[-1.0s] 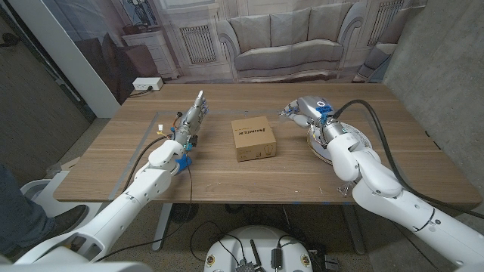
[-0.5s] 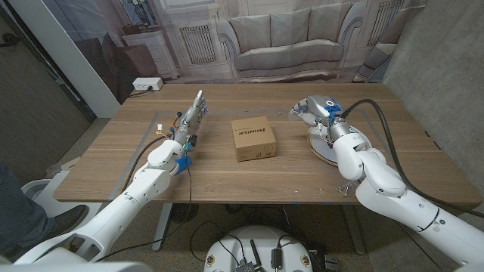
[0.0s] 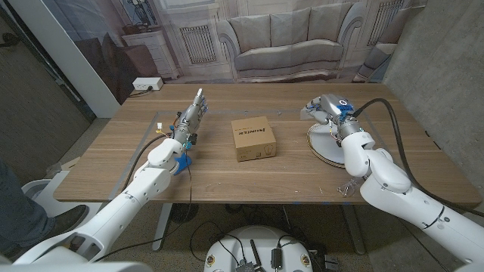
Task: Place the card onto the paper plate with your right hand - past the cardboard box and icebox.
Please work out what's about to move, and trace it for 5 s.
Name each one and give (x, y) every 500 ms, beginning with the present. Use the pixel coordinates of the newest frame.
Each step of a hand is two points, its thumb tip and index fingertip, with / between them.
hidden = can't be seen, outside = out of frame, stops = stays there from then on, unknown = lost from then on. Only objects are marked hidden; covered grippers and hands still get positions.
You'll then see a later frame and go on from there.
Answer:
small white card: (308, 114) (320, 115) (332, 117) (337, 120) (340, 122) (340, 124) (341, 127) (340, 130) (339, 133) (338, 135) (337, 137)
right robot hand: (308, 113)/(303, 110) (321, 113)/(317, 110) (333, 115)/(329, 112) (339, 118)/(336, 115) (341, 120)/(337, 117) (342, 123)/(338, 119) (342, 126)/(339, 121) (342, 129)/(339, 124) (341, 132)/(339, 127) (340, 134)/(338, 129) (340, 136)/(337, 132)

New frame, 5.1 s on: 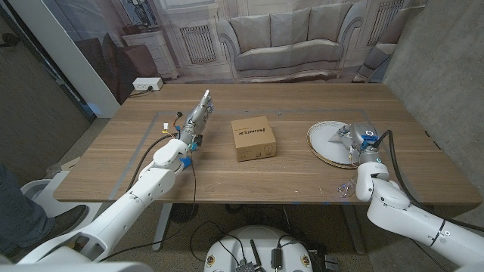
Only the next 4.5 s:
right robot hand: (340, 137)/(337, 132) (337, 140)/(338, 134) (334, 142)/(338, 132) (332, 143)/(338, 131) (330, 145)/(338, 130) (328, 145)/(338, 128) (326, 143)/(337, 126) (324, 140)/(336, 123) (323, 134)/(335, 117) (321, 127)/(335, 110)

